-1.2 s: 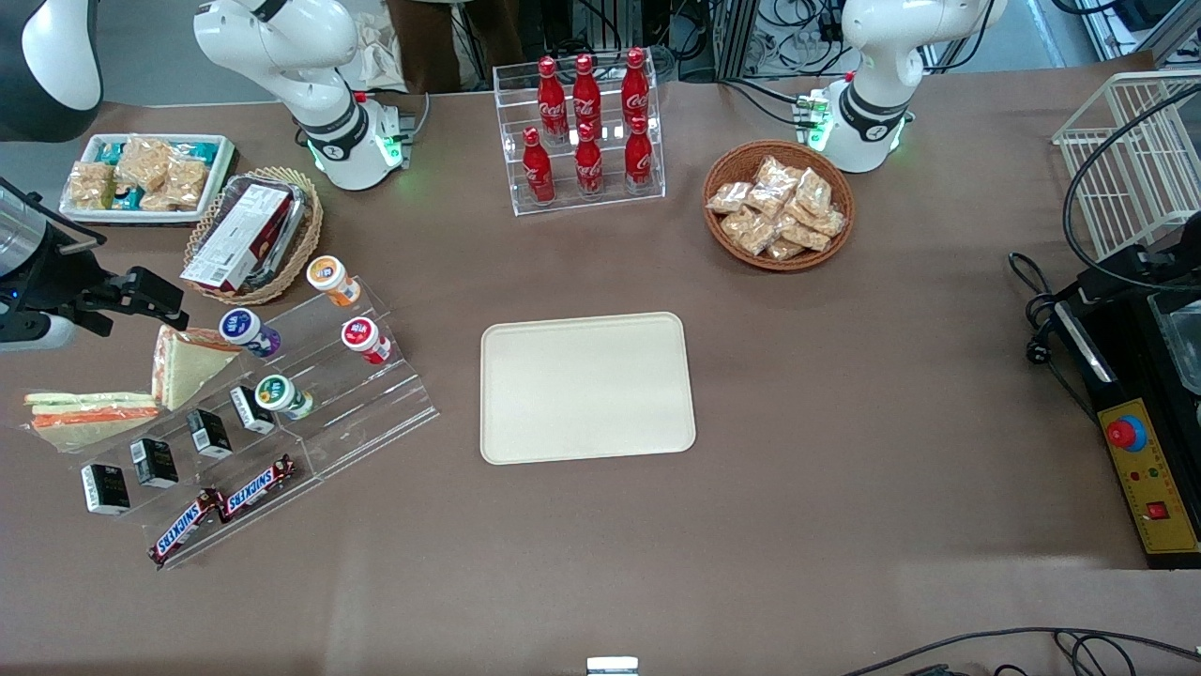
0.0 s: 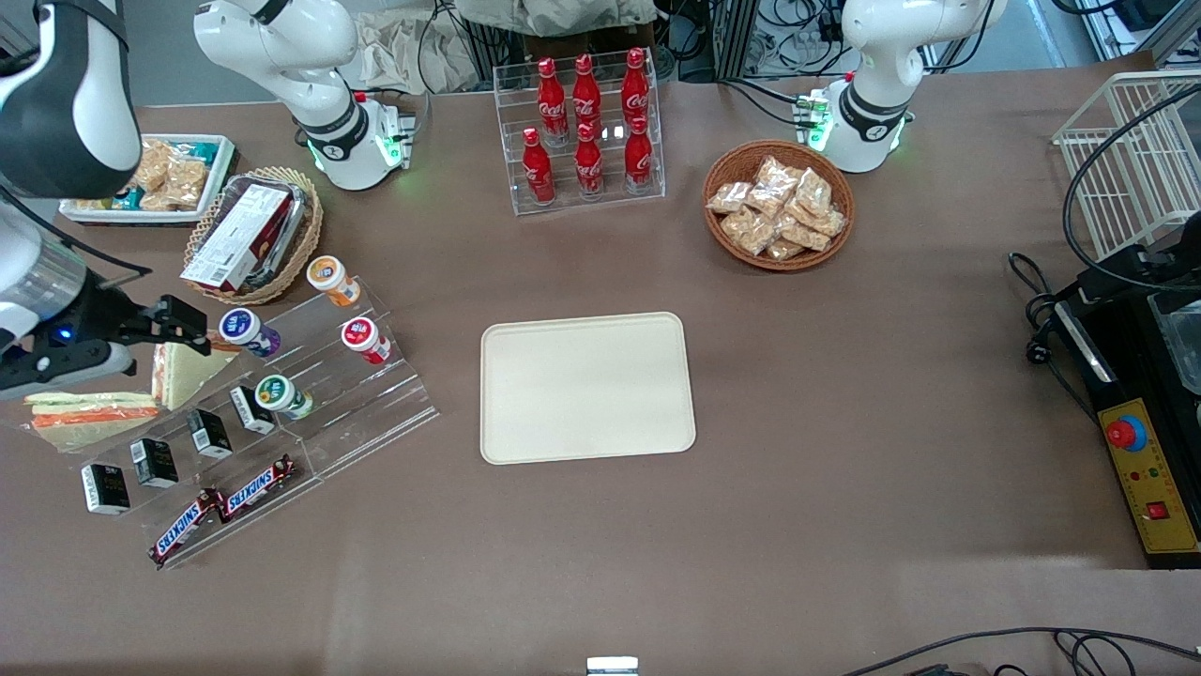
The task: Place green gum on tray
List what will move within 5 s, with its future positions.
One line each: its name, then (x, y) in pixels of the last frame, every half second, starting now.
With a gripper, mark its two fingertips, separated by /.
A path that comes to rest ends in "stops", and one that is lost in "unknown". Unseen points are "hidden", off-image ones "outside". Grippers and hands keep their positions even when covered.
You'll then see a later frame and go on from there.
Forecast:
green-lidded gum bottle: (283, 396) (283, 396) (283, 396) (283, 396) (283, 396) (292, 389) (328, 358) (364, 327) (401, 305) (441, 319) (481, 333)
black robot gripper: (208, 349)/(206, 321) (260, 366)/(258, 342) (279, 390)/(283, 366) (284, 395)/(288, 372) (288, 400)/(293, 377) (300, 397)/(306, 374) (336, 368)/(345, 343) (372, 338)/(384, 312) (407, 318)/(423, 291) (443, 331)/(462, 308) (478, 343)/(501, 324)

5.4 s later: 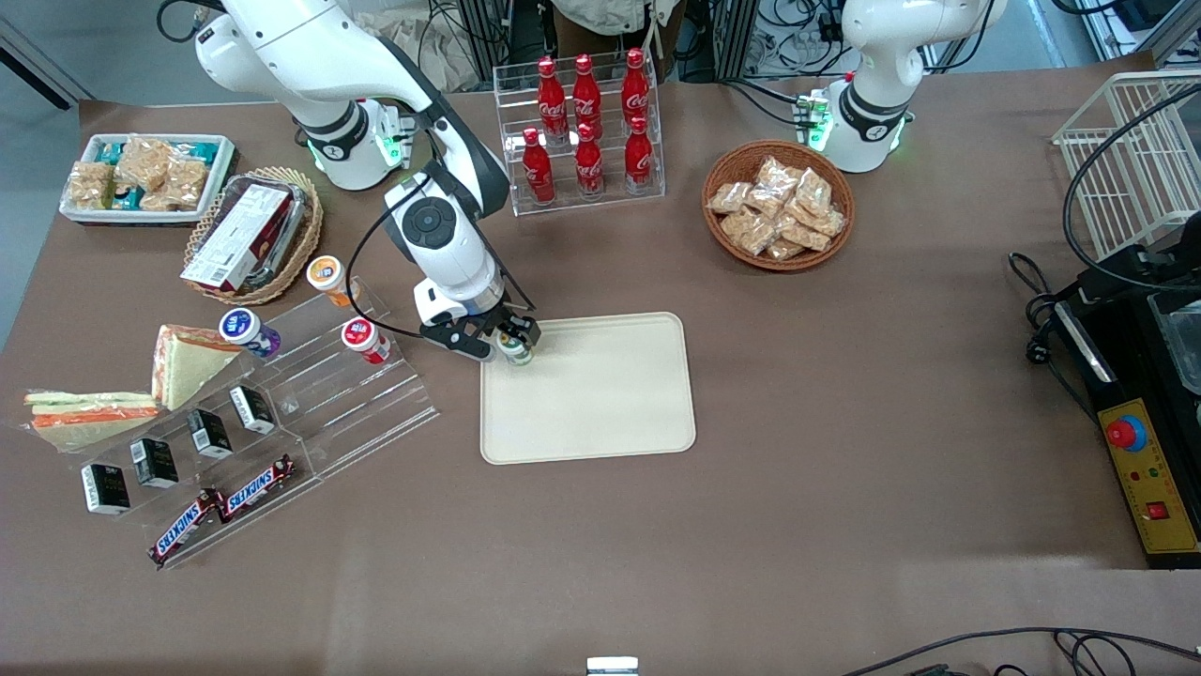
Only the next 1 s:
black robot gripper: (507, 353)/(533, 338) (492, 355)/(538, 340) (477, 331)/(531, 316)

